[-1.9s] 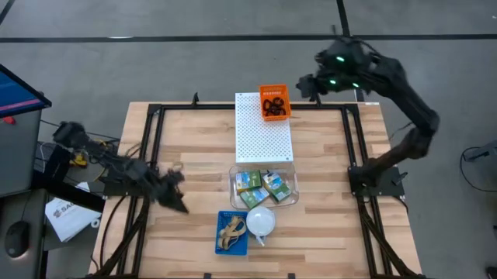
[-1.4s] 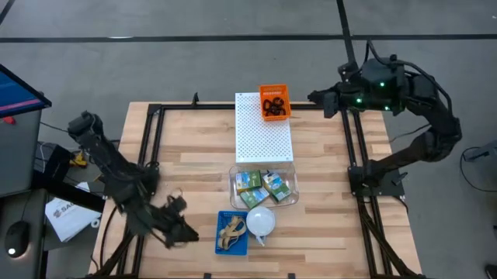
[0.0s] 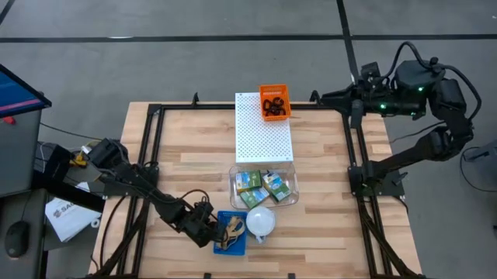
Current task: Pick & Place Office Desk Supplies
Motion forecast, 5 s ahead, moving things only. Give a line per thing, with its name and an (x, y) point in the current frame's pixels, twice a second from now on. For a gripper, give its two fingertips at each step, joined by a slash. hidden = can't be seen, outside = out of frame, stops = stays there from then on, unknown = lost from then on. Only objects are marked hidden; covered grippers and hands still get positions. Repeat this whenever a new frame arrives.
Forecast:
blue basket with tan rubber bands: (231, 233) (224, 202) (218, 170) (211, 139) (223, 119) (233, 105) (240, 100) (244, 101) (246, 102) (248, 102) (252, 102)
robot's left gripper: (213, 234)/(218, 235) (211, 237)/(211, 237) (191, 206)/(191, 206) (200, 145)/(200, 145) (218, 122)/(218, 122) (220, 106)/(220, 106) (226, 105)/(226, 105) (232, 105)/(232, 105) (234, 107)/(234, 107) (236, 104)/(236, 104) (237, 103)/(241, 101)
robot's right gripper: (320, 99)/(321, 97) (320, 100)/(321, 97) (320, 100)/(321, 97) (321, 99)/(323, 97) (321, 100)/(323, 97) (322, 105)/(324, 101) (320, 111)/(321, 108) (318, 115)/(320, 111) stops

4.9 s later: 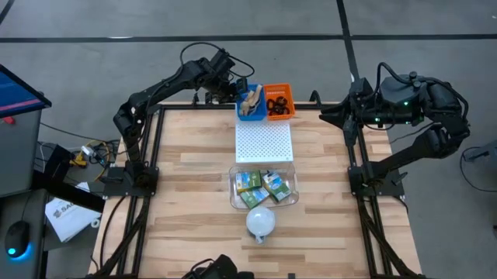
robot's left gripper: (237, 103)/(241, 101) (229, 98)/(236, 96) (210, 112)/(215, 113) (216, 138)/(218, 139) (218, 142)/(220, 144) (219, 142)/(221, 143) (219, 142)/(221, 143) (219, 144)/(221, 146) (219, 144)/(221, 146) (211, 164)/(213, 166) (214, 191)/(218, 191)
robot's right gripper: (318, 116)/(320, 112) (317, 114)/(319, 110) (308, 102)/(309, 101) (306, 93)/(306, 93) (303, 101)/(303, 101) (299, 103)/(299, 103) (296, 104)/(296, 104) (299, 109)/(299, 109) (295, 109)/(295, 109) (301, 108)/(301, 108) (314, 140)/(318, 138)

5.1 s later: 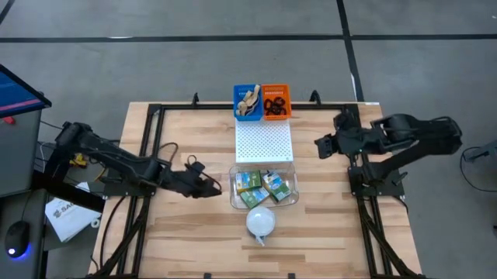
clear tray with green boxes: (263, 187) (265, 187) (266, 187) (266, 187) (258, 188) (244, 188) (236, 188) (228, 188) (217, 188) (211, 188) (210, 188)
robot's left gripper: (217, 193)/(221, 193) (232, 191)/(235, 190) (232, 187)/(235, 186) (232, 189)/(235, 188) (225, 188)/(227, 188) (200, 181)/(202, 181) (208, 187)/(212, 187) (200, 189)/(204, 188) (180, 186)/(185, 186) (175, 184)/(180, 184) (182, 183)/(181, 185)
robot's right gripper: (315, 141)/(319, 140) (311, 146)/(316, 144) (309, 147)/(315, 145) (307, 146)/(311, 144) (305, 146)/(309, 144) (305, 146)/(309, 144) (304, 146)/(309, 143) (304, 147)/(309, 145) stops

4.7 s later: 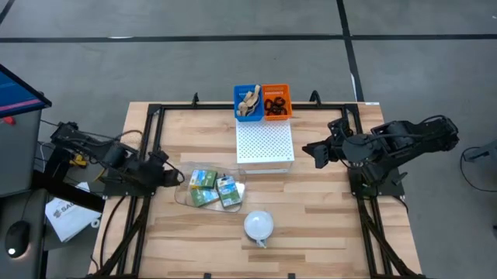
robot's left gripper: (176, 184)/(180, 184) (188, 178)/(184, 182) (198, 199)/(195, 208) (195, 190)/(191, 204) (179, 181)/(175, 195) (178, 192)/(171, 205) stops
robot's right gripper: (303, 148)/(307, 146) (303, 150)/(307, 148) (302, 151)/(305, 149) (281, 176)/(282, 170) (232, 197)/(233, 190) (219, 214)/(220, 206) (215, 215)/(216, 207) (213, 214)/(214, 203) (219, 220)/(221, 210) (218, 218)/(219, 209) (215, 214)/(215, 210)

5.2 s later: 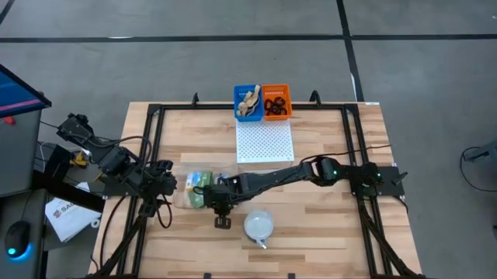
clear tray with green boxes: (206, 187) (207, 189) (207, 190) (204, 190) (209, 182) (226, 168) (248, 159) (268, 155) (267, 153) (278, 152) (277, 150)
robot's left gripper: (175, 190)/(171, 204) (172, 188)/(168, 201) (164, 180)/(162, 193) (159, 175)/(158, 188) (156, 172)/(155, 186) (156, 172)/(156, 185) (161, 170)/(162, 184) (162, 169)/(163, 182) (163, 168)/(165, 181) (165, 171)/(168, 183) (171, 177)/(175, 189)
robot's right gripper: (216, 211)/(216, 211) (213, 214)/(213, 214) (214, 214)/(214, 214) (211, 211)/(211, 211) (215, 203)/(215, 203) (230, 187)/(230, 187) (261, 184)/(261, 184) (277, 177)/(277, 177) (274, 178)/(274, 178) (284, 174)/(284, 174) (294, 169)/(294, 169)

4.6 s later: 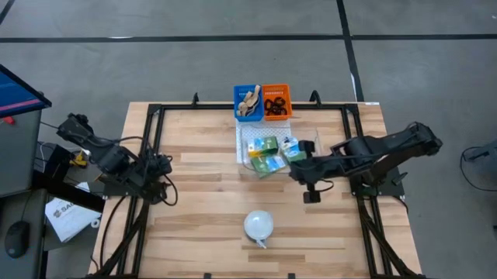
clear tray with green boxes: (281, 152) (275, 150) (270, 147) (268, 142) (267, 136) (269, 141) (268, 141) stops
robot's left gripper: (166, 172)/(170, 185) (172, 178)/(177, 190) stops
robot's right gripper: (288, 174)/(288, 174) (291, 168)/(291, 168) (281, 167)/(281, 167) (278, 163)/(278, 163) (277, 158)/(277, 158) (277, 161)/(277, 161) (275, 160)/(275, 160) (276, 161)/(276, 161) (275, 161)/(275, 161) (273, 159)/(273, 156) (270, 155)/(270, 151)

